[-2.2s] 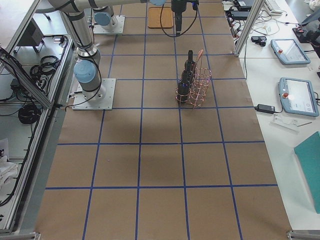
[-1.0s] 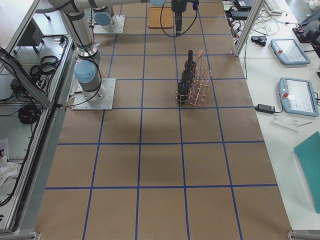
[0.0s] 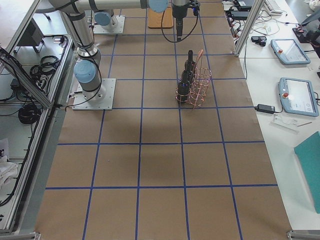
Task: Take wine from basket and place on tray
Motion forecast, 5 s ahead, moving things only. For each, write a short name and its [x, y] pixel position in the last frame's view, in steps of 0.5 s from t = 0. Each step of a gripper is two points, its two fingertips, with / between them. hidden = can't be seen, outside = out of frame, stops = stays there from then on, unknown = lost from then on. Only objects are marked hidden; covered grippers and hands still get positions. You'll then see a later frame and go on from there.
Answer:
robot's right gripper: [179, 32]/[179, 41] [181, 36]/[180, 45] [184, 39]/[183, 49] [188, 46]/[187, 56] [190, 54]/[188, 63] [190, 60]/[188, 68] [191, 63]/[190, 70] [191, 67]/[191, 71] [191, 67]/[190, 71] [189, 66]/[189, 71] [187, 66]/[187, 71]

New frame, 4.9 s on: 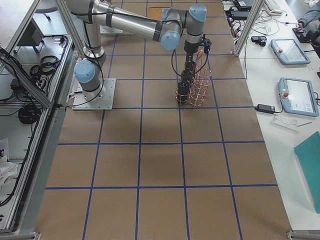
dark wine bottle: [187, 77] [187, 77] [187, 77] [187, 77] [187, 77] [187, 77] [188, 72] [186, 64] [180, 51] [175, 40] [171, 34]
robot's right gripper: [188, 66]/[187, 71] [186, 66]/[186, 71] [185, 67]/[185, 71] [185, 67]/[185, 71] [185, 66]/[185, 71] [186, 66]/[186, 71] [187, 64]/[187, 68] [186, 48]/[186, 52] [178, 32]/[177, 36] [172, 22]/[171, 25] [167, 15]/[166, 18]

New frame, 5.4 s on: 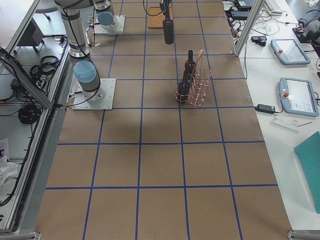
dark wine bottle: [169, 28] [166, 30] [164, 32] stops
robot's left gripper: outside outside outside outside outside outside outside [168, 2]/[166, 8] [167, 13]/[165, 20] [167, 18]/[165, 24] [167, 20]/[165, 24]
robot's right gripper: [167, 14]/[165, 17] [164, 15]/[162, 18] [163, 19]/[161, 21] [163, 20]/[161, 22] [164, 19]/[161, 23] [174, 17]/[171, 25] [180, 26]/[180, 35] [182, 30]/[183, 39] [183, 34]/[184, 42] [184, 35]/[184, 43] [184, 36]/[184, 45]

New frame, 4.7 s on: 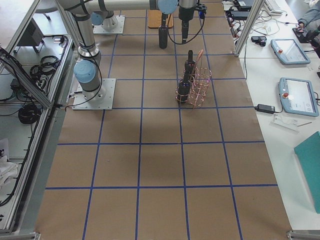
dark wine bottle: [163, 34] [163, 34] [163, 34] [163, 34] [163, 34] [163, 34] [165, 27] [167, 18] hidden [162, 5] [162, 6]
robot's left gripper: [167, 19]/[165, 25] [166, 22]/[166, 24] [166, 22]/[165, 23] [167, 18]/[165, 24] [165, 20]/[164, 25] [165, 22]/[164, 24] [166, 17]/[165, 20] outside/[169, 2] outside outside outside

